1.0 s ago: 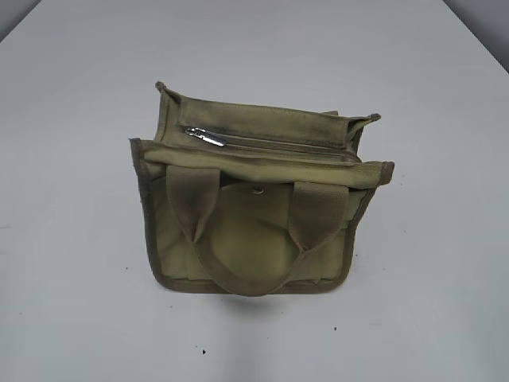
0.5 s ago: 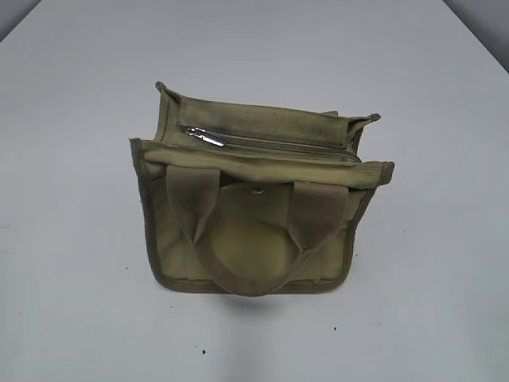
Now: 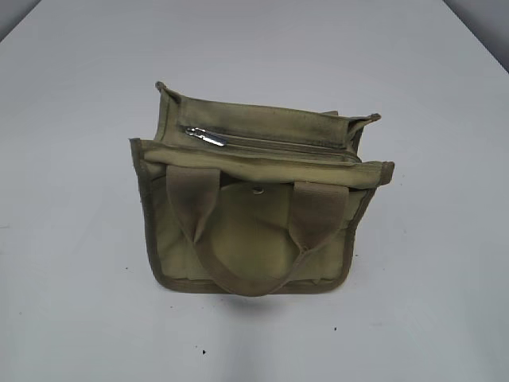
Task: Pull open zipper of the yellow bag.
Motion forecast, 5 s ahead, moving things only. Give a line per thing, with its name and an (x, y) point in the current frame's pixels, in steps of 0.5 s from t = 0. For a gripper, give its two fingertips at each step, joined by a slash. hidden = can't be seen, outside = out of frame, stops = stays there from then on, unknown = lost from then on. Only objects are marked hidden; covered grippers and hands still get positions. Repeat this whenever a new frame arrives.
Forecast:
robot's left gripper: outside outside (42, 127)/(68, 109) (165, 120)/(189, 102) (204, 112)/(216, 102) (211, 103)/(212, 101) (212, 104)/(213, 103) (214, 105)/(216, 104) (216, 101)/(217, 100) (214, 105)/(218, 101) (86, 65)/(114, 63)
robot's right gripper: outside outside outside (378, 133)/(418, 106) (243, 85)/(261, 64) (205, 122)/(215, 105) (217, 146)/(222, 134) (243, 152)/(243, 152) (393, 155)/(393, 155) (411, 171)/(417, 169) (458, 131)/outside

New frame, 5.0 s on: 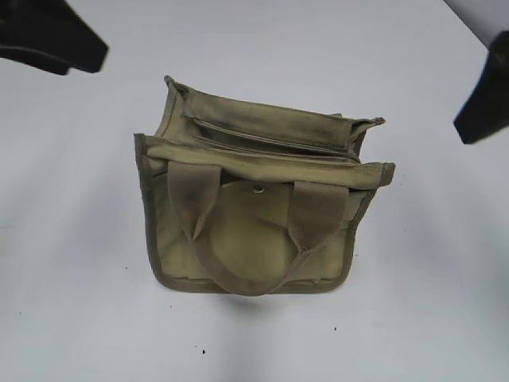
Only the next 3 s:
robot's left gripper: (62, 63)/(92, 63) outside outside stops
robot's right gripper: (469, 142)/outside outside/(255, 47) outside outside outside outside outside

